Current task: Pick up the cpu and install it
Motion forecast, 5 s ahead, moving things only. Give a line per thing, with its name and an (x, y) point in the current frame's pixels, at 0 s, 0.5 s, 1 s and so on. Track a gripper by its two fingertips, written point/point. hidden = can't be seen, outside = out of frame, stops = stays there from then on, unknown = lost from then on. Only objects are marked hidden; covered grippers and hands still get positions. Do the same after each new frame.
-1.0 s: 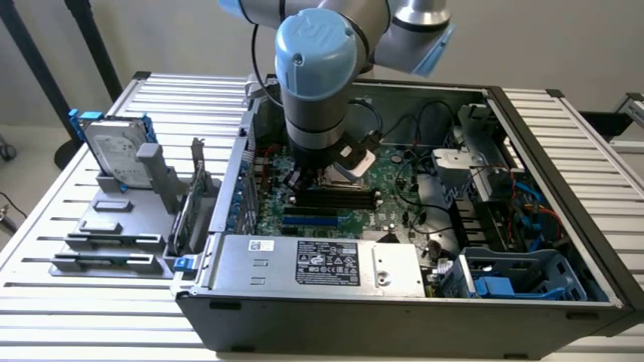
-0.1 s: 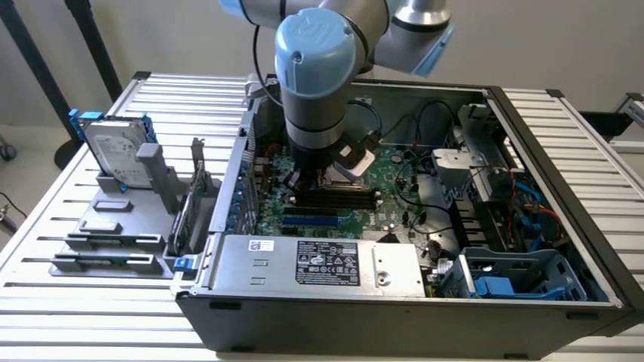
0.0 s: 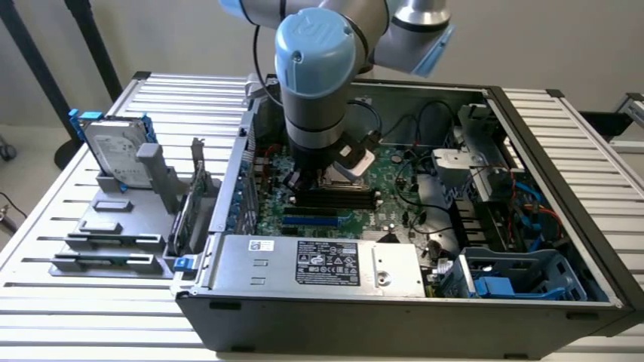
metal CPU socket lever: (318, 175) (318, 174) (318, 174) (318, 173) (318, 172) (318, 171) (318, 169) (318, 163) (317, 160) stops
gripper: (316, 183)/(316, 183) (316, 184)/(316, 184) (316, 183)/(316, 183) (316, 183)/(316, 182) (316, 183)/(316, 183) (316, 184)/(316, 184) (316, 181)/(316, 180) (316, 172)/(316, 172) (315, 167)/(315, 167) (314, 164)/(314, 164) (313, 162)/(313, 161)

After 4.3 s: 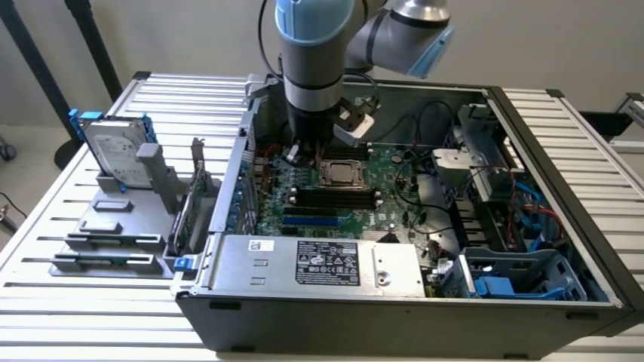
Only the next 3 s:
gripper: (314, 165)/(314, 165) (313, 163)/(313, 162) (312, 160)/(312, 160) (311, 158)/(311, 158) (310, 156)/(310, 156) stops

